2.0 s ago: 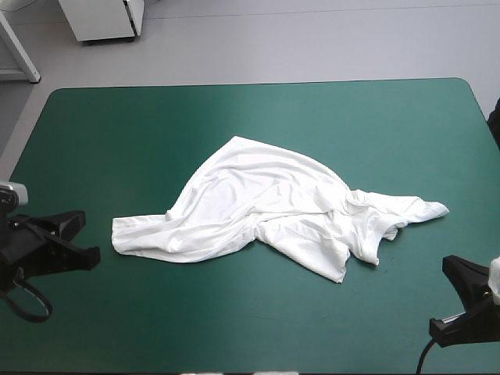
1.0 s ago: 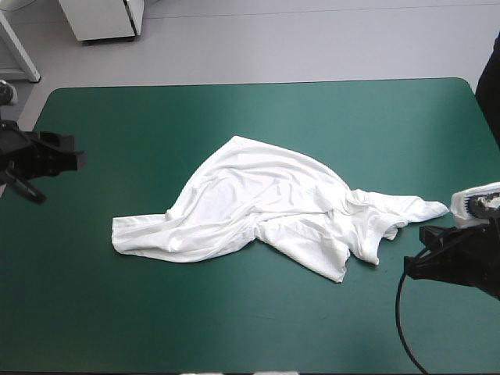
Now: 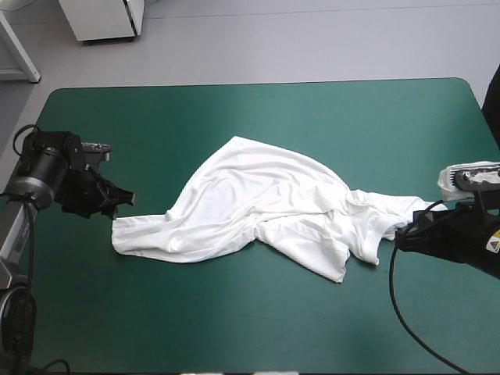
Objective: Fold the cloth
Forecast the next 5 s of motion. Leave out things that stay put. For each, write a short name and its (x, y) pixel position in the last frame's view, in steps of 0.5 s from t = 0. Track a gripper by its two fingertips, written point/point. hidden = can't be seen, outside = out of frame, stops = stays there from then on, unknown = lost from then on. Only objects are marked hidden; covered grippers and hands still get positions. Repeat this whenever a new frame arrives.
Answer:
white t-shirt: (273, 207) (273, 207) (273, 207) (273, 207) (273, 207) (273, 207) (273, 206) (292, 193) (291, 150) (269, 155) (267, 209)
left gripper: (88, 216)/(115, 218) (112, 231)/(126, 233) (123, 237)/(130, 238) (125, 237)/(130, 238) (126, 237)/(130, 238) (126, 237)/(130, 238) (123, 217)/(128, 218) (100, 151)/(106, 151) (69, 49)/(74, 45) (30, 9)/(35, 6) outside
right gripper: (415, 218)/(435, 215) (425, 222)/(445, 218) (433, 214)/(454, 213) (439, 198)/(464, 204) (431, 204)/(455, 211) (426, 211)/(444, 217) (432, 202)/(440, 205) (446, 131)/(452, 134) (474, 43)/(480, 46) outside outside

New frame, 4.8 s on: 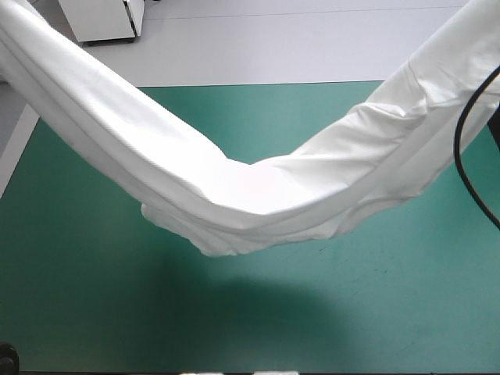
white t-shirt: (262, 184) (273, 237) stops
left gripper: outside (94, 98)/(99, 95) (146, 139)/(151, 137) (158, 137)/(164, 135) (148, 136)/(162, 132) (139, 139)/(160, 133) (145, 223)/(164, 218) (152, 307)/(168, 303) (157, 331)/(174, 329) (171, 330)/(180, 328) (175, 330)/(181, 328)
right gripper: outside (457, 83)/(463, 86) (408, 134)/(414, 136) (402, 135)/(407, 137) (409, 121)/(424, 127) (416, 108)/(441, 117) (421, 104)/(446, 113) (426, 101)/(451, 109) (427, 100)/(452, 109) (427, 100)/(452, 109) (420, 156)/(445, 164)

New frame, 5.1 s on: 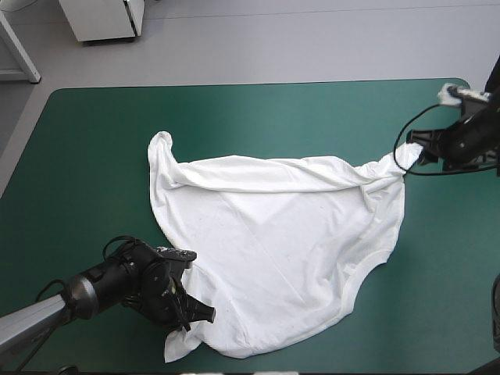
white t-shirt: (273, 241) (273, 241) (273, 241) (273, 241) (284, 213) (282, 155) (267, 128) (266, 151) (285, 192) (289, 202) (286, 205)
left gripper: (176, 330)/(181, 328) (176, 330)/(181, 328) (176, 330)/(181, 328) (176, 330)/(181, 328) (169, 253)/(175, 250) (122, 122)/(128, 117) outside outside (167, 73)/(173, 70) (179, 88)/(184, 85) (191, 113)/(197, 111)
right gripper: (419, 163)/(444, 171) (397, 196)/(421, 201) (384, 218)/(404, 221) (389, 222)/(400, 223) (393, 178)/(398, 179) (408, 73)/(414, 76) outside outside (414, 33)/(420, 36) (383, 68)/(389, 70) (361, 110)/(366, 111)

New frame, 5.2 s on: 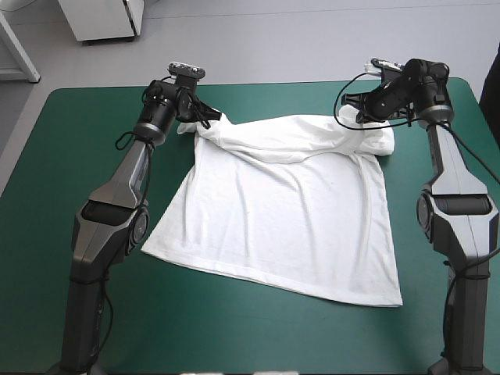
left gripper: (195, 122)/(200, 120) (169, 150)/(180, 149) (144, 178)/(160, 178) (127, 204)/(146, 205) (135, 220)/(149, 221) (143, 236)/(152, 237) (149, 248)/(154, 249) (149, 248)/(154, 249) (149, 248)/(154, 249) (149, 247)/(154, 249) (152, 230)/(156, 231)
right gripper: (357, 121)/(362, 123) (369, 130)/(381, 133) (380, 140)/(399, 143) (389, 148)/(414, 152) (390, 153)/(415, 157) (391, 158)/(416, 162) (392, 192)/(416, 196) (386, 275)/(410, 278) (385, 296)/(405, 302) (389, 298)/(394, 299) (385, 274)/(390, 276)

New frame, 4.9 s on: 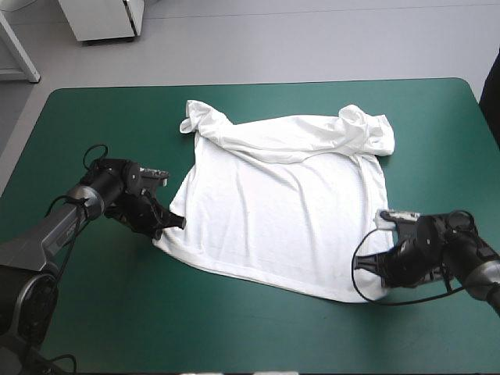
white t-shirt: (286, 205) (284, 162) (274, 144) (265, 141) (253, 154) (251, 57) (256, 56) (262, 93) (267, 130) (261, 173) (260, 191)
left gripper: (153, 237)/(158, 239) (139, 166)/(144, 164) outside outside outside outside outside outside (163, 182)/(168, 183) (140, 263)/(145, 263) (134, 299)/(142, 290)
right gripper: (383, 285)/(388, 287) (400, 180)/(406, 182) outside outside outside outside outside outside (356, 193)/(362, 193) (376, 261)/(382, 262) (377, 289)/(387, 291)

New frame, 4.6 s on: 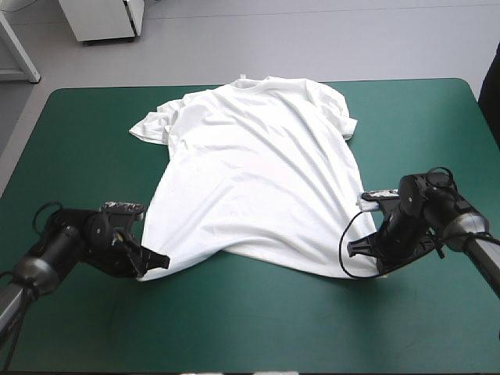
white t-shirt: (259, 180) (260, 193) (260, 206) (260, 216) stops
left gripper: (136, 277)/(141, 276) (133, 303)/(143, 293) (131, 330)/(144, 310) (131, 331)/(147, 308) (138, 249)/(157, 242) (145, 190)/(164, 194) (152, 192)/(163, 195) (158, 195)/(162, 196) (158, 195)/(162, 196) (158, 195)/(162, 196) (155, 186)/(160, 187)
right gripper: (380, 273)/(385, 273) (376, 292)/(388, 295) (372, 312)/(391, 316) (370, 311)/(394, 316) (372, 242)/(396, 246) (373, 192)/(398, 194) (373, 190)/(397, 192) (372, 189)/(395, 190) (351, 181)/(373, 182) (352, 188)/(362, 189) (355, 183)/(361, 183)

